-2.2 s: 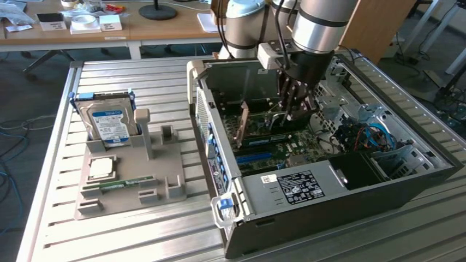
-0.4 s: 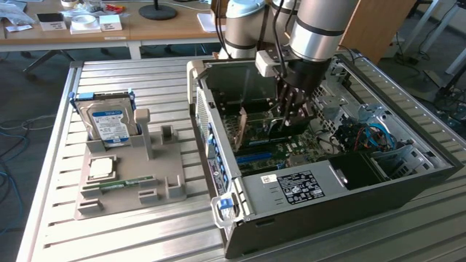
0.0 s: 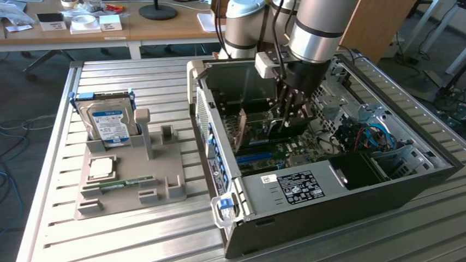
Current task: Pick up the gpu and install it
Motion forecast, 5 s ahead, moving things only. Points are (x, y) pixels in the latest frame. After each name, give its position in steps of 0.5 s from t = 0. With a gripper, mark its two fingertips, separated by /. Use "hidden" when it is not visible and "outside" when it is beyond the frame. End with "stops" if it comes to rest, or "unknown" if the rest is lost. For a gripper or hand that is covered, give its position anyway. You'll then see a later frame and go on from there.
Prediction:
graphics card: (272, 131) (270, 132) (269, 134) (267, 137) (266, 138) (265, 139) (265, 139) stops
gripper: (281, 125)/(284, 130) (279, 127)/(282, 133) (277, 129)/(281, 135) (275, 132)/(278, 137) (274, 133)/(277, 139) (273, 134)/(276, 140) (272, 135)/(275, 141) (271, 137)/(274, 142) stops

